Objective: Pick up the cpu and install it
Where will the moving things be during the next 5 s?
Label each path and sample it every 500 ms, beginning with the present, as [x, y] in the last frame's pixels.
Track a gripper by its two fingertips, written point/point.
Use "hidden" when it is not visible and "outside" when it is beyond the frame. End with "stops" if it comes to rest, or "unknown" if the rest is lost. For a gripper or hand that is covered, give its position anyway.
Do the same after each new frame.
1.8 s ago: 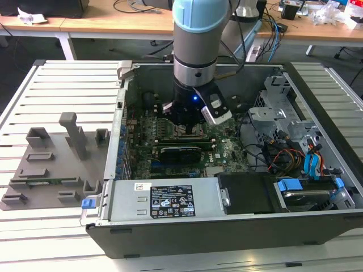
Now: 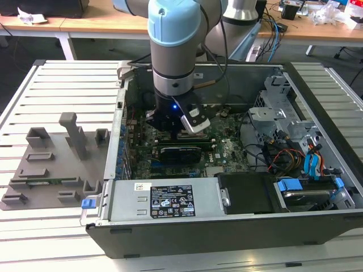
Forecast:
metal CPU socket load plate: [166, 125] [166, 125] [166, 125] [166, 125] [168, 123] [173, 121] [179, 121] [181, 122] [183, 124] [185, 125] [187, 126]
gripper: [174, 144]/[174, 144] [173, 144]/[173, 144] [172, 144]/[172, 144] [172, 143]/[172, 143] [172, 140]/[172, 140] [174, 139]/[174, 139] [180, 139]/[180, 139] [184, 138]/[184, 138] [188, 136]/[188, 136] [190, 135]/[189, 135] [191, 133]/[190, 133]

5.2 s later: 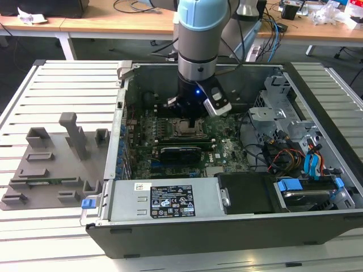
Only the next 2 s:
gripper: [191, 132]/[191, 132] [191, 130]/[191, 130] [192, 129]/[192, 129] [193, 125]/[192, 125] [193, 123]/[193, 123]

